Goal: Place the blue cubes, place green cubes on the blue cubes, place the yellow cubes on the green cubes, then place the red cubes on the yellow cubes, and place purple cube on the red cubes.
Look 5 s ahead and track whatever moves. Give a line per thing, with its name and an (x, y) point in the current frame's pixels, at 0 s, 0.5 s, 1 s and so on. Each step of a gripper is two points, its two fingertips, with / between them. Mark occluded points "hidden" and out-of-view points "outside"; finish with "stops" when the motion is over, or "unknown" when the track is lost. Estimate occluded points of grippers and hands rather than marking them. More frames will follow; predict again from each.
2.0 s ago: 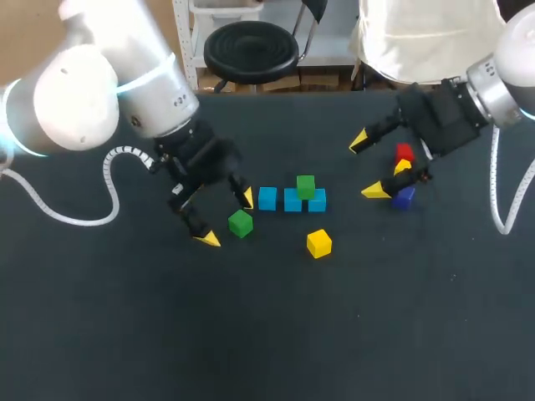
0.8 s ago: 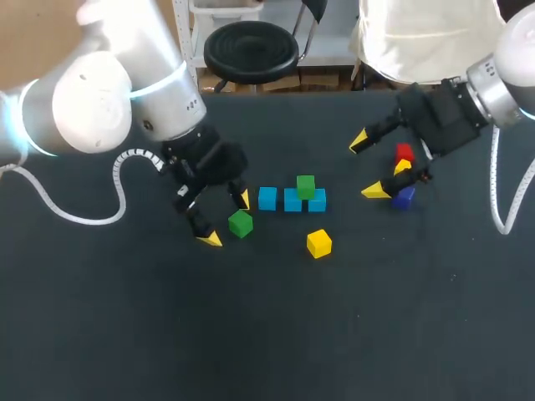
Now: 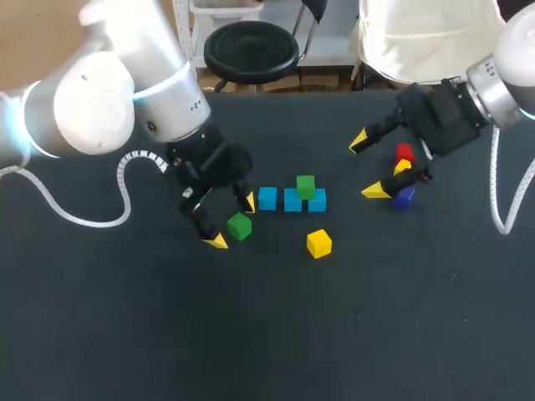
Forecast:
green cube: (240, 226) (240, 226) (240, 226) (240, 226) (240, 230) (239, 231) (239, 231) (240, 231) (243, 224) (248, 212) (257, 198)
robot's left gripper: (250, 212)/(225, 245) (251, 212)/(231, 244) (248, 214)/(231, 241) (246, 214)/(232, 240) (244, 218)/(233, 237) (244, 217)/(230, 241) (242, 212)/(224, 247) (239, 219)/(229, 237) (239, 219)/(231, 235) (244, 202)/(240, 214) (252, 186)/(250, 200)

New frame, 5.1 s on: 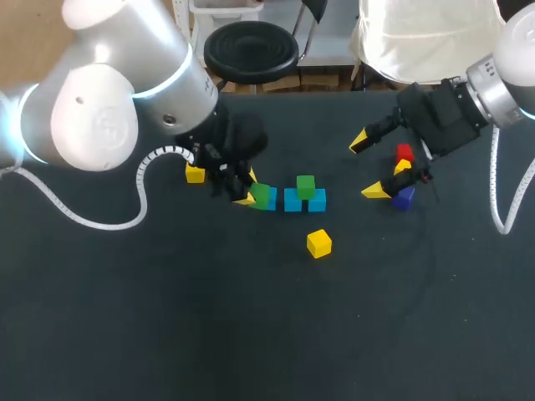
green cube: (259, 196) (268, 187) (276, 182) (277, 185) stops
robot's left gripper: (252, 186)/(250, 200) (255, 182)/(256, 195) (268, 175)/(270, 187) (268, 177)/(270, 189) stops

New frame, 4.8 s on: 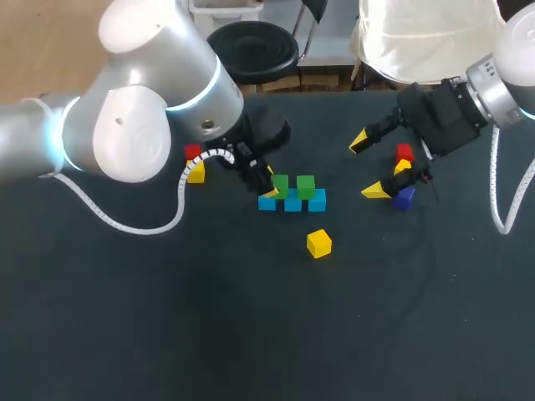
robot's left gripper: (270, 179)/(273, 192) (270, 180)/(273, 192) (270, 180)/(273, 192) (269, 181)/(273, 193) (270, 180)/(273, 192) (269, 180)/(272, 192) (267, 168)/(276, 201) (269, 172)/(274, 199) (272, 178)/(275, 192) stops

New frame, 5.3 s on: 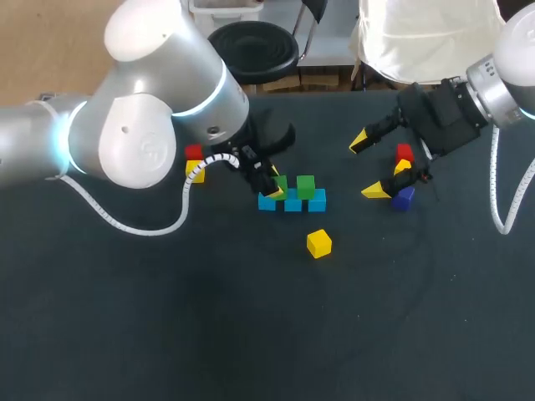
robot's left gripper: (274, 178)/(277, 191) (274, 178)/(277, 191) (275, 178)/(278, 191) (273, 170)/(280, 201) (257, 150)/(266, 189) (221, 154)/(228, 193) (200, 145)/(205, 184) (197, 143)/(202, 183) (195, 142)/(197, 181) (196, 133)/(200, 169) (196, 126)/(198, 163)

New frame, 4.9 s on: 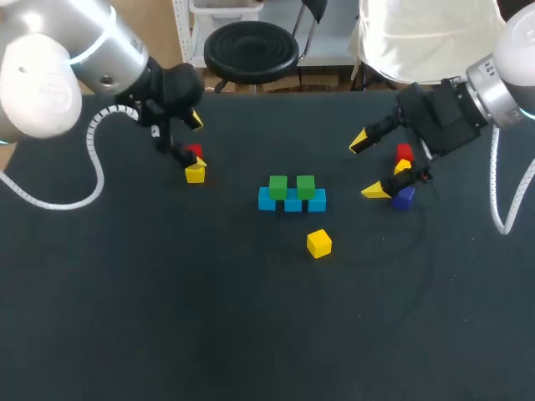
robot's left gripper: (198, 128)/(201, 165) (188, 116)/(191, 152) (184, 118)/(186, 154) stops
robot's right gripper: (364, 192)/(354, 151) (364, 192)/(354, 151) (364, 192)/(354, 151) (364, 192)/(354, 151) (373, 198)/(359, 155) (392, 213)/(371, 171) (383, 228)/(356, 184) (369, 272)/(340, 231) (360, 285)/(332, 244) (354, 286)/(328, 242) (347, 280)/(322, 238)

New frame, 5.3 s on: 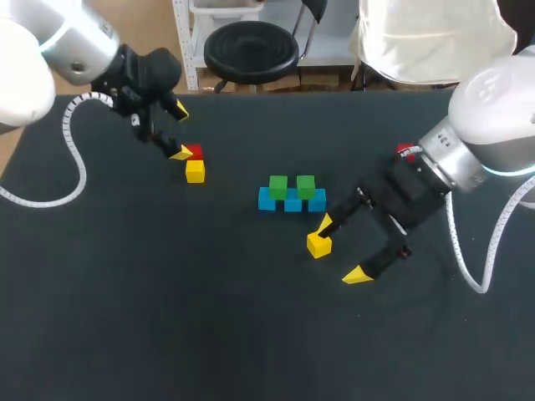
robot's right gripper: (345, 279)/(321, 237) (339, 274)/(319, 240) (341, 275)/(319, 234) (338, 270)/(318, 229) (335, 271)/(315, 232) (333, 265)/(315, 225) (334, 262)/(316, 223) (331, 262)/(313, 225) (331, 259)/(313, 224) (327, 253)/(314, 228) (321, 246)/(315, 233)

